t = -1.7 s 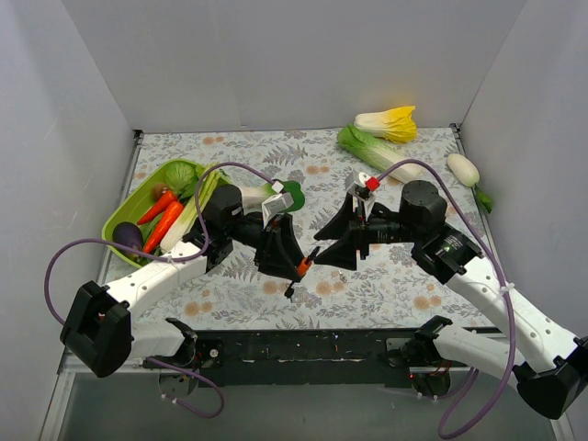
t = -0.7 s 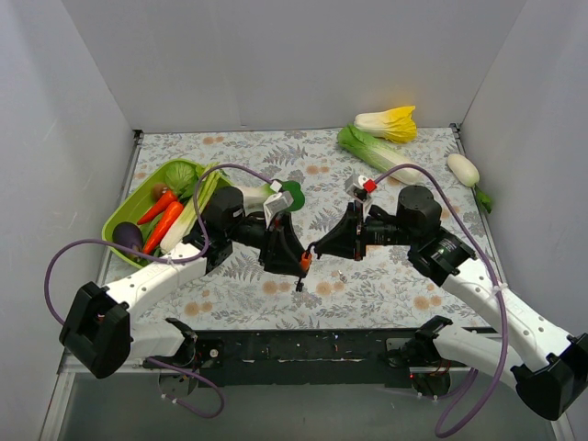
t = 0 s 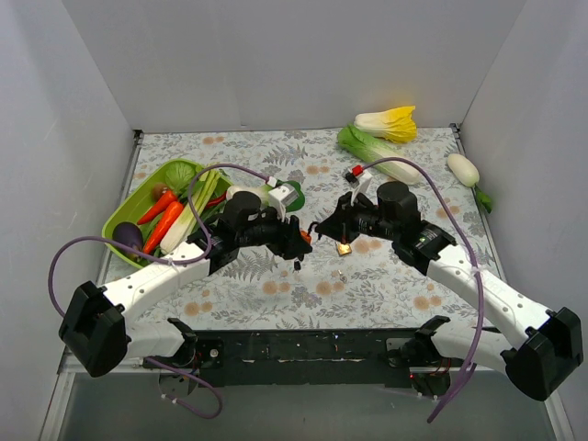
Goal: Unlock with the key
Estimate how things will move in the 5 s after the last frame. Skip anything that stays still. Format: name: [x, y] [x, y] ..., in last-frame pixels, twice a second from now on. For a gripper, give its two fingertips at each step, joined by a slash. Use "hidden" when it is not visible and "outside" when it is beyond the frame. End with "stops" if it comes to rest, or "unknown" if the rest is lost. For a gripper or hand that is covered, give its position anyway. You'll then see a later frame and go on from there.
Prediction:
orange padlock: [307, 235] [301, 242] [294, 249] [297, 262] hidden hidden hidden hidden hidden [280, 231] [280, 231]
black-headed keys: [297, 264] [291, 269] [284, 274] [282, 286] [286, 280] [286, 268] [282, 258] [279, 253] stops
robot's left gripper: [301, 237]/[311, 245] [297, 234]/[309, 242] [283, 246]/[296, 252] [287, 274]/[299, 278] [290, 260]/[303, 265] [282, 246]/[295, 251] [275, 235]/[288, 240] [270, 231]/[289, 239] [268, 218]/[296, 230] [288, 188]/[315, 201] [288, 198]/[313, 210]
robot's right gripper: [316, 228]/[316, 228] [313, 226]/[315, 225] [329, 221]/[345, 213] [334, 231]/[350, 224] [338, 236]/[354, 228] [340, 240]/[356, 233] [340, 248]/[356, 241] [339, 252]/[356, 245] [346, 252]/[364, 247] [347, 261]/[361, 258] [342, 276]/[354, 274]

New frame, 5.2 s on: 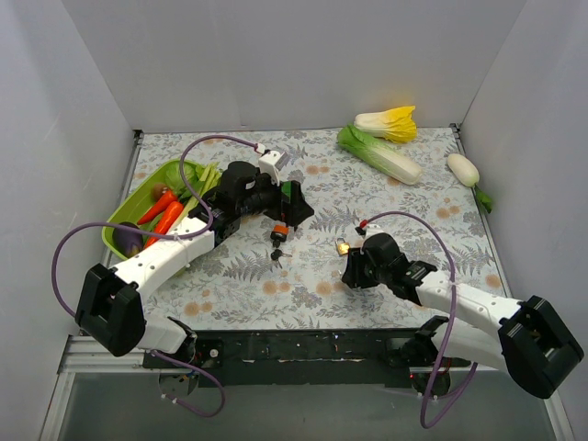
small silver key: [342, 276] [342, 276] [342, 276] [334, 257] [326, 243] hidden [327, 236] [330, 236] [332, 238] [327, 262] [310, 289]
robot's left gripper: [289, 199]/[314, 211] [291, 201]/[315, 212] [291, 201]/[315, 213] [301, 210]/[319, 227] [322, 228]/[326, 257] [329, 230]/[333, 254] [334, 239]/[336, 251] [336, 243]/[337, 249] [335, 245]/[336, 247] [325, 274]/[325, 276] [308, 299]/[308, 300]
robot's right gripper: [342, 278]/[353, 276] [341, 276]/[348, 275] [342, 275]/[344, 275] [338, 263]/[338, 263] [325, 234]/[325, 234] [324, 229]/[324, 229] [326, 227]/[326, 227] [330, 225]/[330, 225] [331, 225]/[331, 225] [327, 240]/[338, 233] [319, 280]/[322, 271]

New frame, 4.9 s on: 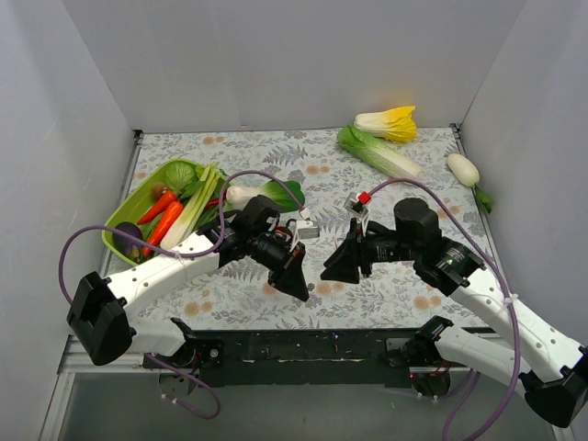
small silver key: [310, 289] [311, 291] [312, 294] [311, 295] [313, 290] [326, 275] [353, 253] [380, 231] stops
robot's left gripper: [308, 298]/[309, 299] [308, 301]/[308, 302] [310, 303]/[310, 304] [310, 302]/[310, 303] [311, 295]/[311, 298] [310, 258]/[324, 280] [330, 241]/[356, 242] [334, 247]/[360, 245] [333, 247]/[356, 244] [338, 244]/[357, 243] [338, 243]/[358, 246]
robot's right gripper: [320, 275]/[323, 265] [315, 282]/[317, 276] [312, 286]/[313, 282] [309, 288]/[310, 287] [309, 284]/[309, 284] [327, 267]/[327, 267] [376, 235]/[376, 235] [387, 226]/[387, 226] [384, 227]/[384, 227] stops

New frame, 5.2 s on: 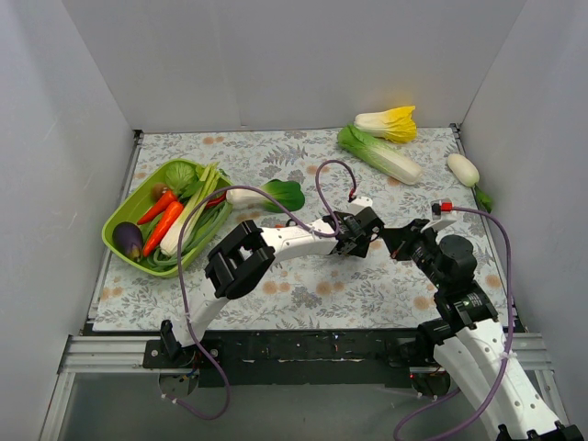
small brass padlock: hidden hidden hidden [335, 246] [332, 232] [337, 225] [327, 230] [303, 251] [300, 258] [308, 258] [314, 259]
small silver key: [376, 231] [375, 232] [374, 233] [371, 237] [359, 244] [343, 243] [348, 237] [354, 239] stops
robot's left gripper: [336, 242]/[356, 248] [338, 243]/[353, 249] [341, 247]/[352, 251] [329, 247]/[340, 246] [334, 228]/[342, 221] [337, 223]/[343, 216] [325, 227]/[332, 219] [299, 250]/[307, 243] [296, 259]/[304, 252] [297, 259]/[312, 246] [309, 261]/[325, 248]
robot's right gripper: [380, 229]/[380, 229] [379, 231]/[379, 231] [381, 232]/[381, 232] [377, 235]/[377, 235] [363, 242]/[363, 242] [347, 240]/[347, 240] [352, 235]/[352, 235] [359, 236]/[359, 236] [360, 240]/[360, 240] stops

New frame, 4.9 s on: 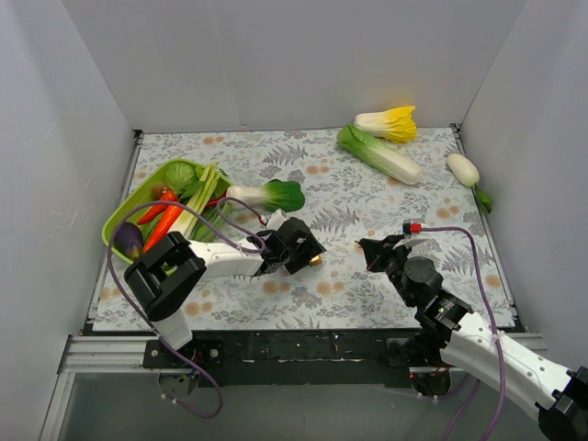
small silver key: [356, 242] [357, 245] [345, 243] [342, 250] [342, 251] [342, 256] [334, 269] [326, 282] [320, 291] stops
robot's left gripper: [307, 261]/[323, 248] [307, 261]/[330, 242] [321, 239]/[332, 238] [341, 250]/[342, 254] [341, 251]/[341, 252] [339, 254]/[339, 255] [329, 269]/[329, 270] [319, 287]/[319, 288] stops
robot's right gripper: [362, 239]/[362, 239] [362, 242]/[362, 242] [351, 241]/[351, 241] [344, 244]/[344, 244] [344, 244]/[344, 244] [344, 249]/[344, 249] [341, 265]/[347, 257] [325, 286]/[327, 278] [321, 291]/[321, 287] [320, 293]/[320, 291] [320, 292]/[320, 292]

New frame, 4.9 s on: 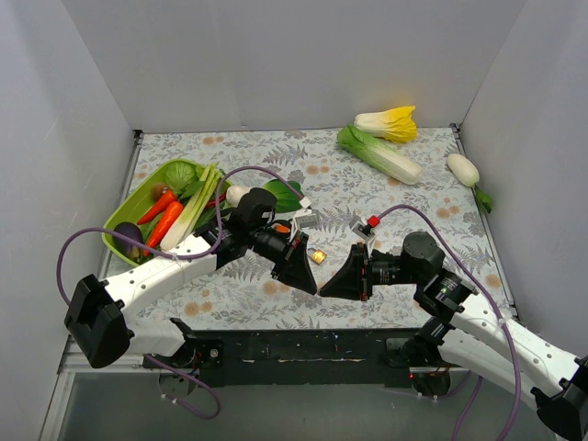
small brass padlock: [317, 255] [317, 255] [317, 255] [319, 255] [320, 255] [322, 255] hidden hidden hidden [334, 260] [334, 257]
small silver key: [318, 292] [328, 280] [350, 256] [352, 256] [354, 256] [354, 257] [354, 257] [354, 260] [352, 273] [340, 279] [338, 272]
robot's left gripper: [317, 290]/[317, 292] [319, 270]/[324, 289] [296, 262]/[321, 259] [306, 264]/[332, 257] [313, 246]/[341, 242] [317, 250]/[342, 261] [311, 247]/[331, 258] [322, 252]/[330, 257] [327, 262]/[336, 260] [332, 258]/[340, 252] [333, 255]/[340, 249]
robot's right gripper: [320, 292]/[320, 292] [322, 284]/[322, 284] [355, 258]/[355, 258] [356, 260]/[356, 260] [356, 260]/[356, 260] [356, 260]/[356, 260] [356, 261]/[356, 261] [356, 261]/[356, 261] [355, 279]/[355, 279] [342, 284]/[342, 284] [340, 276]/[340, 276]

